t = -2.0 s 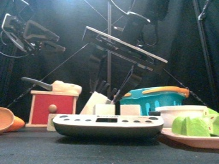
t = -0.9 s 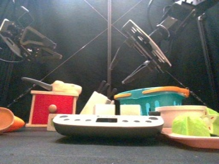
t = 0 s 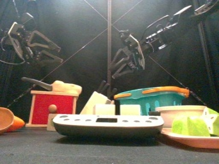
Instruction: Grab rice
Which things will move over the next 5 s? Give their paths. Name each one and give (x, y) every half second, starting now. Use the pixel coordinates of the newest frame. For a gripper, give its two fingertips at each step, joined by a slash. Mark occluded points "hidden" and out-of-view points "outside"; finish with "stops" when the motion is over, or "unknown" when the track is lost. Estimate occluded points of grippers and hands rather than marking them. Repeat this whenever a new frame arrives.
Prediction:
left gripper: (60, 49)/(63, 61) (59, 48)/(63, 59) (58, 51)/(62, 61) (58, 52)/(62, 62) (57, 53)/(61, 63) (57, 53)/(61, 63) (57, 54)/(61, 63) (56, 54)/(61, 64) (56, 54)/(61, 64) (57, 53)/(61, 63) (57, 53)/(62, 62)
right gripper: (110, 69)/(113, 77) (104, 46)/(104, 53) (116, 50)/(120, 62) (120, 52)/(125, 65) (122, 53)/(127, 66) (123, 55)/(129, 67) (126, 55)/(131, 67) (135, 60)/(140, 72) (136, 61)/(142, 74) (133, 56)/(138, 71) (129, 51)/(133, 67)

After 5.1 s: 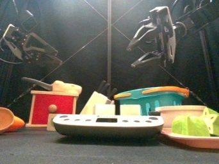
left gripper: (57, 52)/(62, 62) (57, 52)/(62, 62) (57, 53)/(62, 63) (57, 53)/(61, 63) (57, 53)/(61, 63) (56, 54)/(61, 64) (56, 55)/(61, 64) (56, 55)/(60, 65) (56, 55)/(60, 65) (56, 55)/(60, 65) (54, 56)/(60, 66)
right gripper: (128, 50)/(132, 66) (123, 47)/(128, 64) (122, 52)/(127, 68) (123, 62)/(129, 76) (123, 68)/(130, 81) (119, 63)/(126, 76) (116, 64)/(124, 76) (116, 69)/(125, 80) (123, 75)/(135, 86) (126, 87)/(142, 97) (121, 93)/(140, 102)

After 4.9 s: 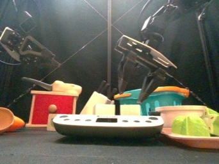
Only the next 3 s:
white rectangular block: (130, 110) (130, 110) (132, 110) (134, 110) (139, 110) (140, 107) (140, 102)
left gripper: (55, 56)/(60, 65) (53, 59)/(59, 67) (53, 59)/(59, 68) stops
right gripper: (121, 93)/(139, 103) (123, 93)/(142, 99) (121, 104)/(146, 108) (119, 115)/(151, 117) (125, 114)/(149, 116) (127, 111)/(147, 112) (126, 106)/(145, 108)

